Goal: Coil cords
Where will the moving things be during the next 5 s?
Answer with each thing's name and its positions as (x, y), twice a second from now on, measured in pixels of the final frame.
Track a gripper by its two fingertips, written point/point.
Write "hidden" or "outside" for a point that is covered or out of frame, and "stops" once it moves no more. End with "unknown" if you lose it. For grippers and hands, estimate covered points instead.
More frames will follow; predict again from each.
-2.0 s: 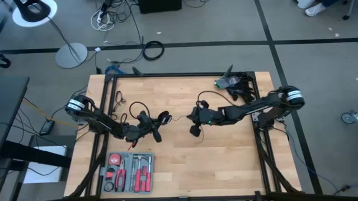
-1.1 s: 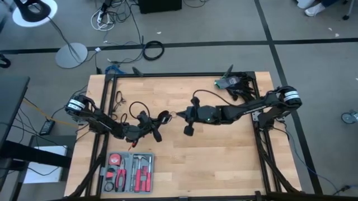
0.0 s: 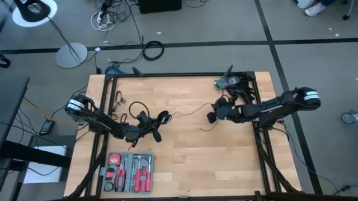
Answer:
thin brown wire: (201, 115) (199, 119) (197, 123) (195, 126) (194, 125) (195, 122) (195, 120) (192, 121) (189, 124) (187, 127) (185, 129)
robot's right gripper: (212, 105)/(212, 105) (216, 105)/(219, 103) (196, 108)/(198, 104) (173, 119)/(175, 114) (170, 120)/(171, 117) (179, 116)/(179, 116) (179, 110)/(179, 110) (170, 117)/(170, 117) (169, 120)/(169, 120) (176, 127)/(176, 126) (182, 123)/(182, 122)

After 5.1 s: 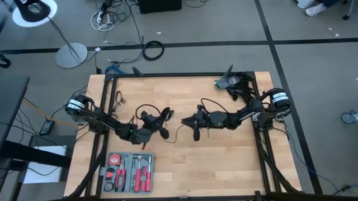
thin brown wire: (185, 130) (185, 130) (185, 129) (186, 128) (188, 124) (189, 123) (190, 122) (189, 123) (189, 123) (189, 124) (191, 122)
robot's right gripper: (181, 122)/(182, 120) (170, 126)/(170, 124) (167, 125)/(167, 122) (170, 120)/(170, 120) (181, 111)/(181, 111) (176, 114)/(176, 114) (173, 114)/(173, 114) (180, 114)/(180, 114) (175, 112)/(175, 112) (177, 117)/(177, 117) (181, 109)/(181, 109)

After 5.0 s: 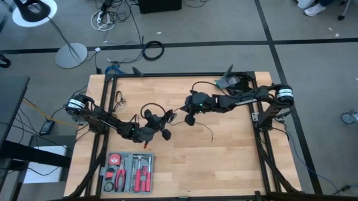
thin brown wire: (191, 122) (191, 122) (190, 124) (190, 124) (190, 125) (190, 126) stops
robot's right gripper: (181, 109)/(181, 109) (182, 108)/(182, 108) (181, 115)/(181, 115) (175, 115)/(175, 115) (170, 118)/(170, 117) (171, 122)/(171, 120) (176, 125)/(176, 123) (173, 124)/(173, 121) (167, 125)/(167, 122) (162, 128)/(162, 128) (163, 127)/(163, 127)

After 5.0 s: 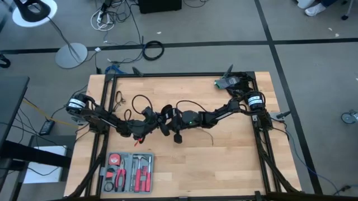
black wire spool: (167, 112) (164, 114) (164, 119) (164, 122) (164, 126) (163, 127) (164, 128) (165, 128) (167, 127) (170, 127) (172, 126)
robot's left gripper: (171, 111)/(171, 111) (167, 114)/(167, 114) (166, 119)/(166, 119) (165, 123)/(165, 123) (165, 127)/(165, 127) (165, 128)/(165, 128) (166, 129)/(166, 129) (167, 129)/(167, 129) stops
robot's right gripper: (163, 127)/(163, 127) (174, 122)/(174, 122) (178, 116)/(178, 116) (176, 117)/(176, 114) (176, 121)/(176, 118) (169, 126)/(168, 123) (170, 127)/(169, 126) (172, 127)/(172, 127) (174, 128)/(174, 128) (175, 128)/(175, 128) (177, 126)/(177, 126)

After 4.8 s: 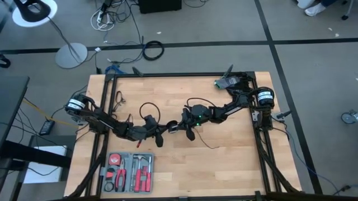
thin brown wire: (196, 131) (195, 132) (195, 132) (194, 132) (195, 132) (195, 132) (196, 133) (196, 133) (196, 132) (196, 129) (191, 121)
robot's right gripper: (175, 128)/(175, 128) (178, 124)/(178, 123) (180, 121)/(181, 120) (180, 123)/(180, 122) (187, 123)/(187, 123) (188, 119)/(188, 118) (180, 123)/(181, 118) (181, 125)/(182, 121) (182, 125)/(182, 123) (185, 118)/(185, 118) (188, 110)/(188, 110)

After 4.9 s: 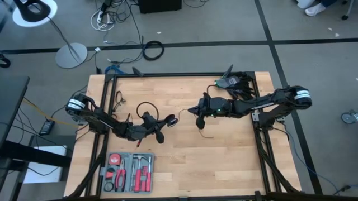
black wire spool: (171, 121) (172, 120) (171, 120) (169, 119) (167, 112) (169, 112) (165, 115) (164, 115) (166, 117) stops
thin brown wire: (192, 121) (185, 120) (180, 117) (177, 114) (179, 119) (179, 120) (180, 123) (180, 126) (184, 122) (177, 118) (174, 123)
robot's left gripper: (168, 121)/(168, 121) (168, 120)/(168, 120) (167, 120)/(167, 120) (167, 120)/(167, 120) (164, 112)/(164, 112) (167, 114)/(167, 114) (162, 116)/(162, 116) (161, 116)/(161, 116) (163, 118)/(163, 118) stops
robot's right gripper: (188, 110)/(188, 110) (176, 109)/(176, 109) (172, 107)/(172, 107) (171, 105)/(171, 105) (169, 118)/(169, 118) (173, 117)/(173, 117) (175, 122)/(175, 120) (179, 126)/(179, 125) (180, 120)/(180, 120) (176, 108)/(176, 108) (173, 114)/(173, 114)

